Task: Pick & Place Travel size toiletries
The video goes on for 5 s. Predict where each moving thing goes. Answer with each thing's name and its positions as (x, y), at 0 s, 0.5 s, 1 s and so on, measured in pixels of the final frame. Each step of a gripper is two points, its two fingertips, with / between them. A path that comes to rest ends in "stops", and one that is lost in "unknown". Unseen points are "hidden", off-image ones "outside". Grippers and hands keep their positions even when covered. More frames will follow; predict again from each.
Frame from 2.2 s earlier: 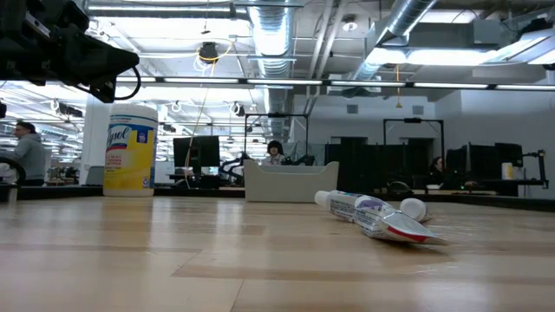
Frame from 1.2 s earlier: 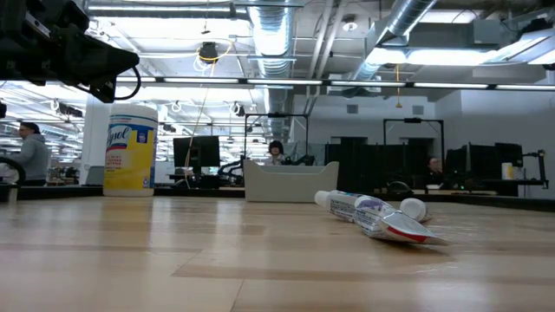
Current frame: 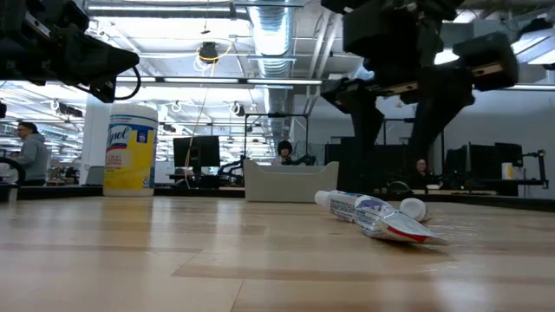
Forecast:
small toothpaste tube: (415, 211) (415, 211) (427, 211) (461, 210) (496, 209) (503, 209) (503, 209) (504, 209) (499, 207) (459, 163) (387, 9)
robot's right gripper: (411, 160)/(365, 161) (445, 214)/(390, 210) (424, 237)/(403, 233) (379, 195)/(374, 195) (346, 59)/(346, 59) (449, 87)/(453, 90) (535, 168)/(516, 167) (547, 213)/(524, 206) (551, 226)/(542, 224) (510, 205)/(506, 205) outside

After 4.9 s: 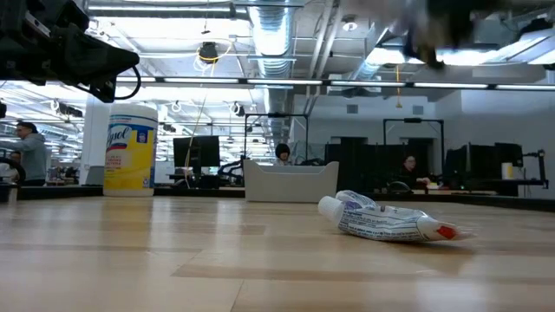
robot's right gripper: (429, 35)/(424, 46) outside outside outside outside outside outside outside outside outside outside

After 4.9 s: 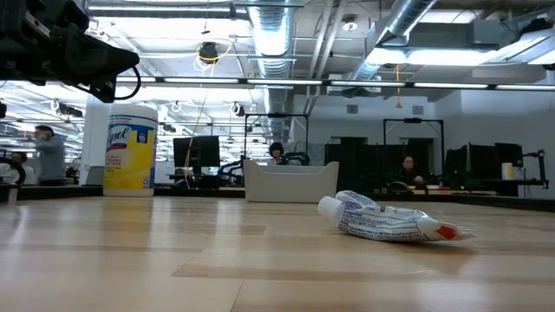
small toothpaste tube: (364, 207) (364, 207) (364, 207) (367, 207) (375, 205) (358, 169) hidden hidden hidden hidden hidden
robot's right gripper: outside (384, 97)/(407, 120) (328, 178)/(352, 183) (329, 219)/(352, 216) (338, 218)/(350, 217) (316, 178)/(321, 179) outside outside outside outside outside

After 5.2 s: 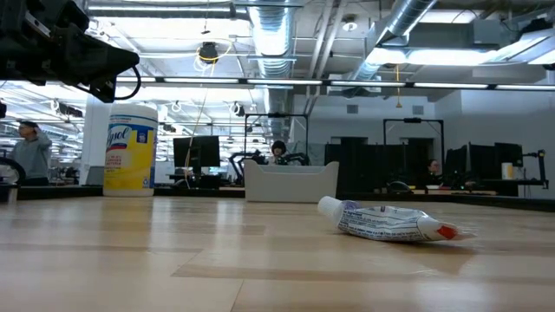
small toothpaste tube: (389, 223) (389, 223) (389, 223) (389, 223) (389, 223) (389, 223) (456, 228) (453, 228) (434, 227) stops
robot's right gripper: outside outside outside (362, 120)/(390, 148) (304, 195)/(337, 204) (317, 213)/(334, 215) (326, 214)/(327, 214) (324, 141)/(334, 155) (404, 153)/(362, 173) (381, 253)/(355, 245) (371, 252)/(365, 250)

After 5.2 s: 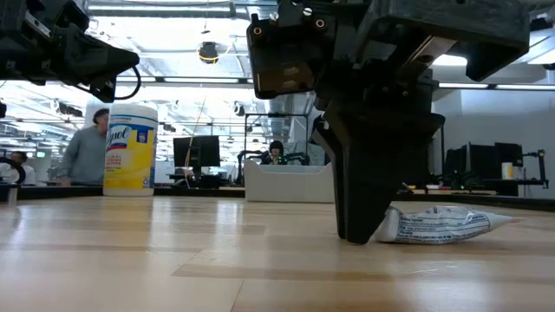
robot's right gripper: (371, 252)/(365, 250) (321, 64)/(318, 72) outside outside outside outside outside outside outside outside outside

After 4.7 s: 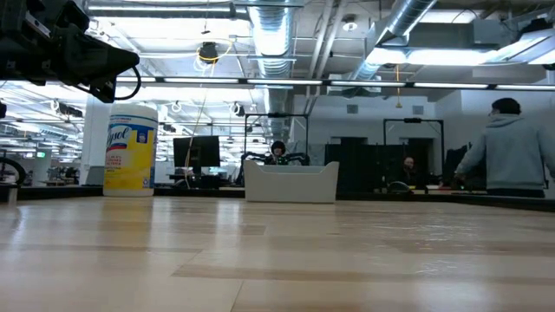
robot's right gripper: outside outside (430, 43)/(430, 43) (442, 77)/(442, 77) (439, 86)/(439, 86) stops

